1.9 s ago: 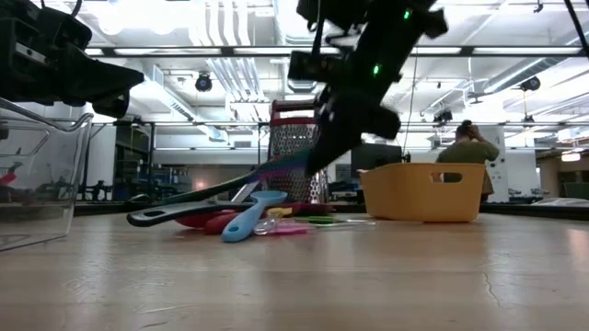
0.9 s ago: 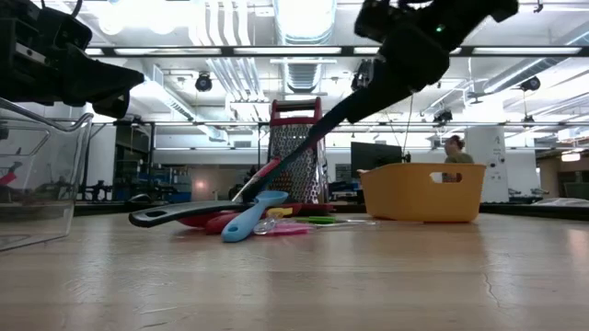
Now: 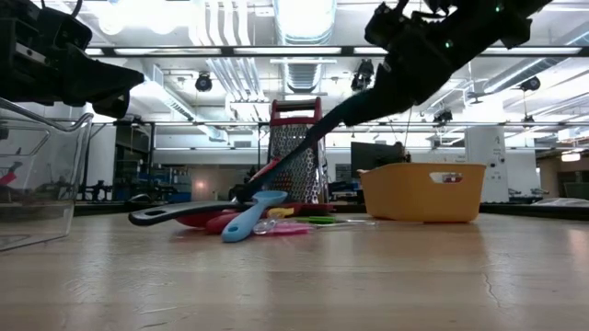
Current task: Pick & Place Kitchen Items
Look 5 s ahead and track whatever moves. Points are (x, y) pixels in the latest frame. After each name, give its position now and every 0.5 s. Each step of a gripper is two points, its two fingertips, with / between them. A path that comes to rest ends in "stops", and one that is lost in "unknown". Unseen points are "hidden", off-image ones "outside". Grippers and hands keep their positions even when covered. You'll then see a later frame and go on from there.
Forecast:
iridescent knife: (309, 140) (296, 206) (302, 209) (304, 210) (304, 209) (306, 210) (307, 210) (309, 205) (314, 185) (340, 149) (386, 128)
robot's right gripper: (346, 125)/(346, 125) (341, 162)/(340, 162) (302, 197)/(306, 194) (287, 227)/(290, 219) (296, 193)/(296, 193) (301, 202)/(302, 199) (300, 215)/(303, 206) (302, 221)/(303, 215) (303, 212)/(303, 211) (315, 145)/(315, 145) (376, 127)/(377, 127)

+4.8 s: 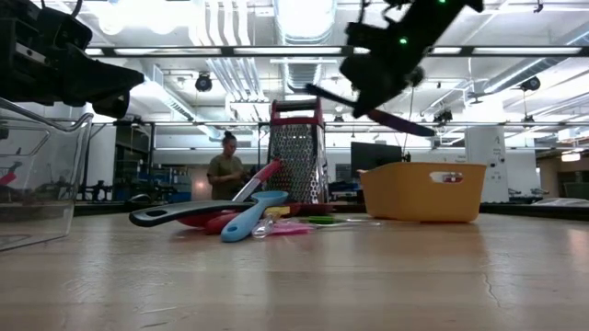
iridescent knife: (373, 112) (405, 151) hidden hidden hidden hidden hidden hidden hidden hidden hidden
robot's right gripper: (356, 116)/(356, 116) (388, 150)/(389, 150) (396, 161)/(397, 160) (392, 160)/(398, 159) (367, 127)/(374, 125) (375, 98)/(375, 98) (383, 65)/(383, 66) (412, 78)/(412, 78) (429, 72)/(429, 72) (445, 86)/(445, 86) (457, 100)/(457, 100)

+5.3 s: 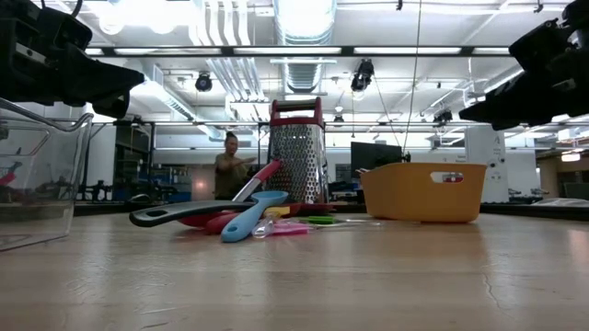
robot's left gripper: (140, 89)/(137, 87) (140, 89)/(137, 87) (140, 89)/(137, 87) (141, 90)/(138, 88) (144, 66)/(141, 63) outside (178, 60)/(176, 49) (211, 95)/(217, 82) (249, 127)/(257, 115) (257, 167)/(268, 160) (245, 184)/(258, 179)

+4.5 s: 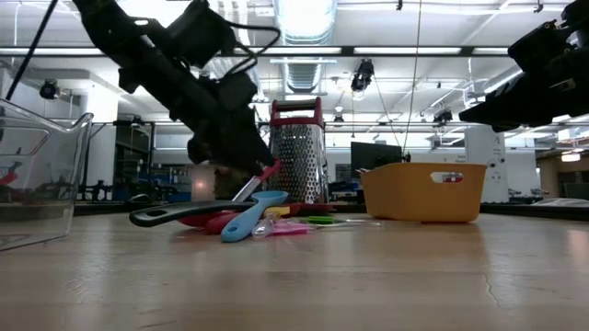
robot's left gripper: (257, 167)/(268, 160) (245, 184)/(258, 179) (253, 184)/(266, 180) (249, 194)/(263, 193) (250, 194)/(263, 194) (259, 191)/(265, 192) (271, 182)/(278, 181) (304, 154)/(313, 142) (275, 167)/(287, 169) (280, 180)/(291, 185) (280, 191)/(291, 197)

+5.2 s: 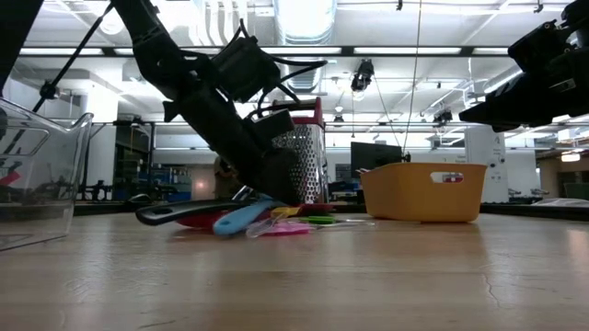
blue silicone spoon: (251, 211) (230, 201) (220, 197) (219, 197) (219, 197) (217, 196) (225, 194) (239, 191) (268, 156) (297, 121) (316, 91)
black-handled utensil: (207, 208) (195, 205) (190, 204) (190, 203) (190, 203) (186, 203) (183, 206) (182, 211) stops
red ladle with steel shaft: (229, 200) (223, 200) (221, 200) (221, 200) (221, 200) (220, 202) (216, 203) (210, 201) stops
robot's left gripper: (278, 193)/(288, 198) (289, 195)/(289, 195) (297, 186)/(298, 186) (253, 155)/(258, 156) (231, 175)/(242, 179) (222, 192)/(232, 197) (226, 195)/(229, 197) (236, 186)/(237, 188) (250, 164)/(250, 166) (283, 130)/(282, 131) (298, 108)/(296, 107)
robot's right gripper: (461, 118)/(461, 118) (461, 118)/(461, 118) (461, 118)/(461, 118) (461, 118)/(461, 118) (461, 118)/(461, 118) (461, 118)/(461, 118) (461, 118)/(461, 118) (461, 118)/(461, 118) (461, 118)/(461, 118) (460, 117)/(460, 117) (455, 44)/(455, 44)

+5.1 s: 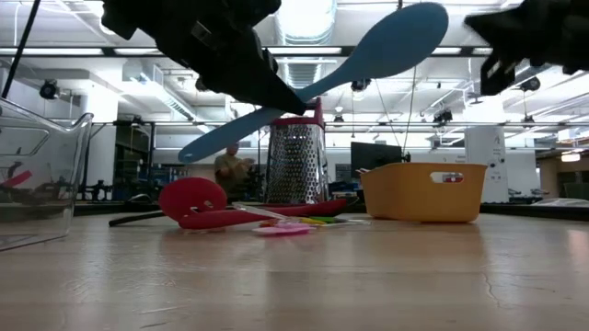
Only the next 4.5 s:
blue silicone spoon: (318, 86) (312, 97) (306, 101) (307, 94) (307, 87) (308, 86) (313, 83) (367, 83) (475, 35) (585, 54)
robot's left gripper: (298, 105)/(297, 104) (291, 116)/(288, 115) (300, 107)/(301, 105) (306, 98)/(308, 94) (308, 94)/(310, 89) (309, 92)/(310, 88) (309, 91)/(311, 85) (318, 77)/(324, 64) (325, 51)/(328, 36) (325, 51)/(328, 37)
robot's right gripper: (464, 22)/(464, 22) outside outside (346, 59)/(337, 49) (332, 99)/(321, 74) (339, 106)/(332, 92) (341, 105)/(340, 103) (395, 104)/(394, 102) (491, 71)/(491, 70) outside

